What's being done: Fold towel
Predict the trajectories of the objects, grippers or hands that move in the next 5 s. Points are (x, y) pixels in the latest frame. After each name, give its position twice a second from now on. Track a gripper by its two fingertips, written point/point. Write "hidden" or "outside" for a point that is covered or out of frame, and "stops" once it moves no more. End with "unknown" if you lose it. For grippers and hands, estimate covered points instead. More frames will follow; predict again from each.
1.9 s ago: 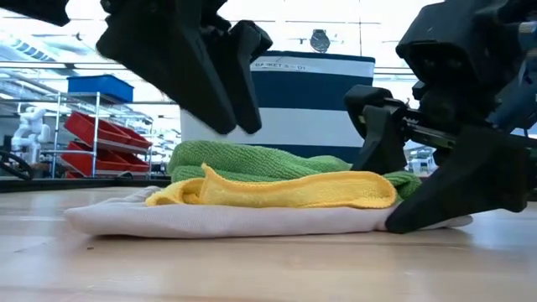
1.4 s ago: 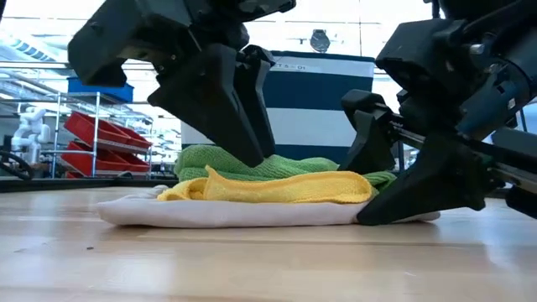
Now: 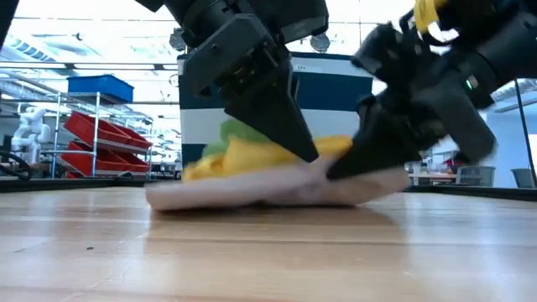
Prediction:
pale pink towel: (281, 183) (281, 174) (280, 170) (279, 171) (278, 172) (282, 175) (288, 177) (292, 171) (294, 140) (298, 52) (299, 1)
yellow towel: (267, 159) (261, 147) (259, 142) (262, 144) (268, 148) (272, 154) (276, 157) (277, 151) (274, 117) (278, 38) (282, 3)
green towel: (273, 148) (271, 139) (272, 138) (273, 143) (275, 149) (278, 154) (282, 157) (283, 152) (282, 122) (291, 54) (298, 21)
robot's left gripper: (314, 145)/(312, 149) (322, 115)/(325, 127) (329, 115)/(334, 134) (309, 142)/(314, 168) (278, 171)/(274, 184) (279, 170)/(277, 181) (276, 171)/(273, 182) (278, 160)/(277, 164) (280, 109)/(279, 114) (292, 5)/(292, 10) outside
robot's right gripper: (332, 180)/(331, 179) (316, 140)/(316, 140) (314, 142)/(314, 142) (315, 142)/(315, 142) (326, 155)/(325, 155) (343, 175)/(343, 175) (353, 184)/(352, 184) (357, 186)/(356, 186) (337, 153)/(337, 153) (330, 21)/(330, 21) outside

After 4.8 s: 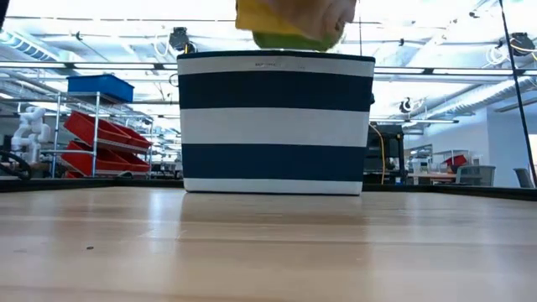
pale pink towel: (300, 2) (297, 0) (294, 28) hidden hidden hidden hidden hidden hidden hidden hidden
yellow towel: (280, 2) (285, 4) (292, 27) (287, 62) hidden hidden hidden hidden hidden hidden hidden
green towel: (297, 22) (299, 21) (302, 42) hidden hidden hidden hidden hidden hidden hidden hidden
robot's left gripper: outside outside (295, 13)/(295, 15) (283, 49)/(282, 50) (272, 95)/(271, 96) (267, 110)/(266, 110) (266, 121)/(265, 122) (268, 126)/(265, 127) (268, 112)/(264, 114) (263, 65)/(261, 67) outside
robot's right gripper: outside outside (305, 5)/(305, 4) (296, 54)/(296, 53) (292, 85)/(292, 84) (294, 102)/(294, 101) (295, 117)/(295, 116) (296, 119)/(296, 116) (293, 89)/(293, 86) (307, 38)/(308, 36) outside

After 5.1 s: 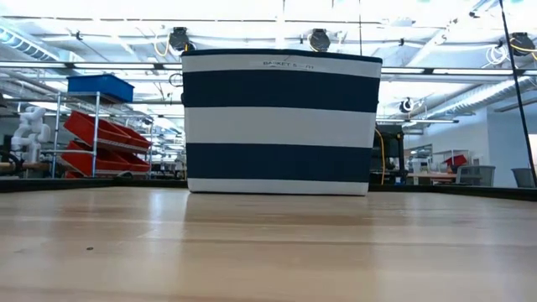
robot's left gripper: outside outside outside outside (157, 6)/outside (163, 38)/(151, 25) (163, 65)/(155, 56) (146, 68)/(139, 59) (144, 83)/(139, 73) stops
robot's right gripper: outside outside outside outside outside (457, 11)/(432, 24) (447, 29)/(425, 39) (439, 52)/(420, 58) (436, 69)/(422, 71) (428, 71)/(417, 75) (424, 70)/(415, 75)

